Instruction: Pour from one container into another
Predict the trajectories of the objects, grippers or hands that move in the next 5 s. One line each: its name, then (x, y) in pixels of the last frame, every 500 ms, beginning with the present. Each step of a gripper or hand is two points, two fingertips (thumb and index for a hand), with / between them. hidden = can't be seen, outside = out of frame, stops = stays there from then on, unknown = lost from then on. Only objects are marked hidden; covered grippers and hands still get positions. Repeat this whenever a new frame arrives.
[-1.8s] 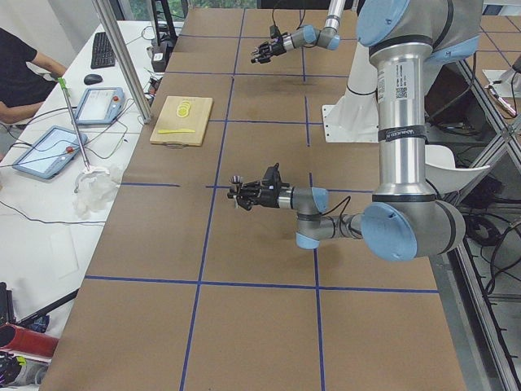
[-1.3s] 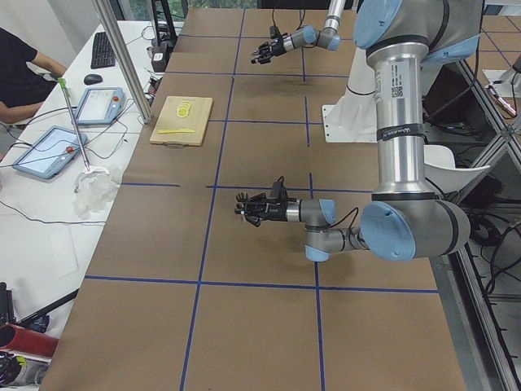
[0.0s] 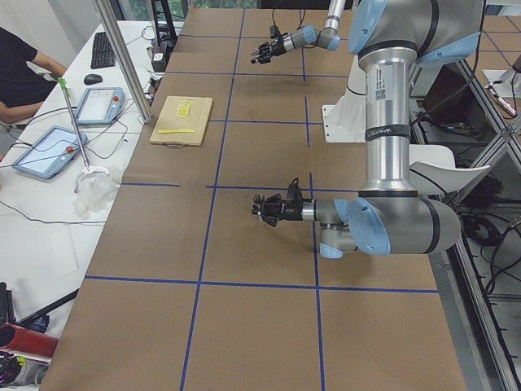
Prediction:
robot's left gripper: (252, 212)/(253, 208) (255, 212)/(256, 208) (257, 212)/(259, 208) (258, 213)/(260, 209) (258, 218)/(263, 204) (260, 220)/(266, 202) (265, 219)/(271, 201) (269, 225)/(275, 206) (277, 227)/(283, 208) (277, 245)/(283, 224) (270, 257)/(276, 234)

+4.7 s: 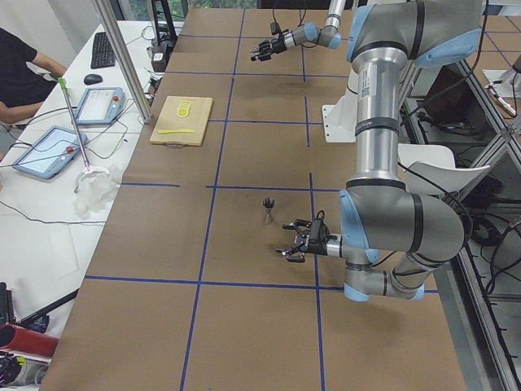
small clear glass cup: (253, 56) (253, 56) (253, 56) (253, 57) (253, 58) (254, 62) (254, 67) (256, 71) (257, 73) stops
robot's left gripper: (276, 251)/(282, 229) (265, 260)/(271, 236) (247, 259)/(254, 237) (209, 246)/(217, 226) (177, 251)/(187, 231) (174, 255)/(184, 231) (182, 247)/(191, 222) (182, 247)/(190, 221) (182, 246)/(190, 220) stops
robot's right gripper: (250, 59)/(250, 54) (250, 59)/(250, 54) (250, 59)/(250, 54) (250, 60)/(250, 55) (250, 60)/(250, 55) (250, 65)/(250, 60) (250, 73)/(250, 68) (252, 76)/(252, 71) stops

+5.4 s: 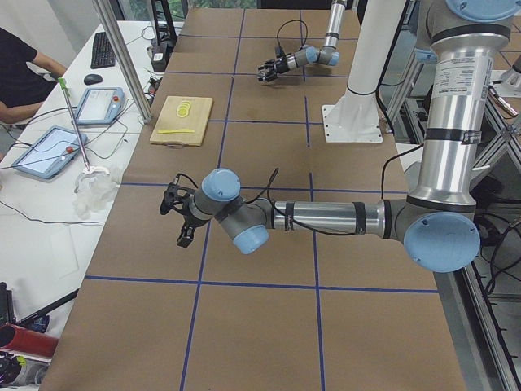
robot's left gripper: (180, 241)/(188, 216) (180, 239)/(188, 214) (180, 237)/(188, 212) (185, 245)/(192, 219) (184, 260)/(193, 234) (180, 274)/(189, 247) (188, 283)/(199, 255) (204, 293)/(215, 264) (209, 295)/(219, 266) (217, 305)/(226, 275) (223, 295)/(229, 265)
robot's right gripper: (258, 80)/(257, 71) (259, 79)/(258, 70) (266, 77)/(265, 69) (274, 70)/(271, 62) (275, 61)/(273, 54) (270, 56)/(268, 49) (260, 47)/(258, 40) (250, 32)/(248, 24) (255, 19)/(250, 12) (261, 7)/(254, 1) (265, 5)/outside

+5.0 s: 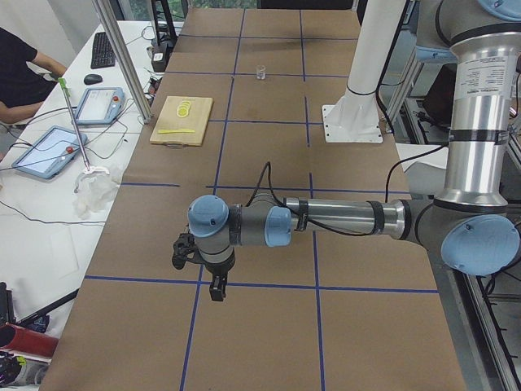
reacher tool with green handle: (78, 134) (78, 134) (78, 134) (78, 134) (78, 134) (78, 134) (78, 134) (78, 134) (78, 134) (77, 134) (71, 126)
human hand on the left: outside outside outside outside outside outside outside (46, 71)/(52, 75) (50, 75)/(56, 80) (58, 81)/(63, 88) (59, 81)/(64, 88)
human hand on the right: (60, 77)/(66, 75) (60, 77)/(66, 75) (60, 77)/(66, 75) (60, 77)/(66, 75) (60, 77)/(66, 75) (60, 77)/(65, 76) (59, 77)/(64, 77) (57, 78)/(62, 79) (61, 82)/(66, 84) (67, 89)/(73, 92) (68, 89)/(73, 91)
robot's left gripper: (222, 296)/(228, 266) (225, 285)/(230, 255) (221, 277)/(229, 248) (220, 285)/(231, 257) (221, 286)/(231, 257) (227, 292)/(236, 263) (241, 297)/(247, 267) (243, 291)/(249, 261) (240, 287)/(247, 257) stops
robot's right gripper: (265, 5)/outside (270, 7)/(264, 2) (272, 10)/(267, 6) (271, 9)/(266, 6) (271, 11)/(266, 7) (271, 11)/(266, 7) (271, 11)/(267, 7) (272, 11)/(267, 7) (272, 11)/(267, 6) (272, 10)/(267, 5) (269, 6)/(264, 1)

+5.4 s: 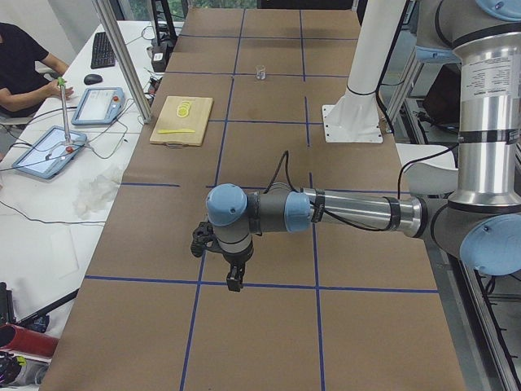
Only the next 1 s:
reacher tool with green handle: (66, 119) (73, 128) (78, 135)

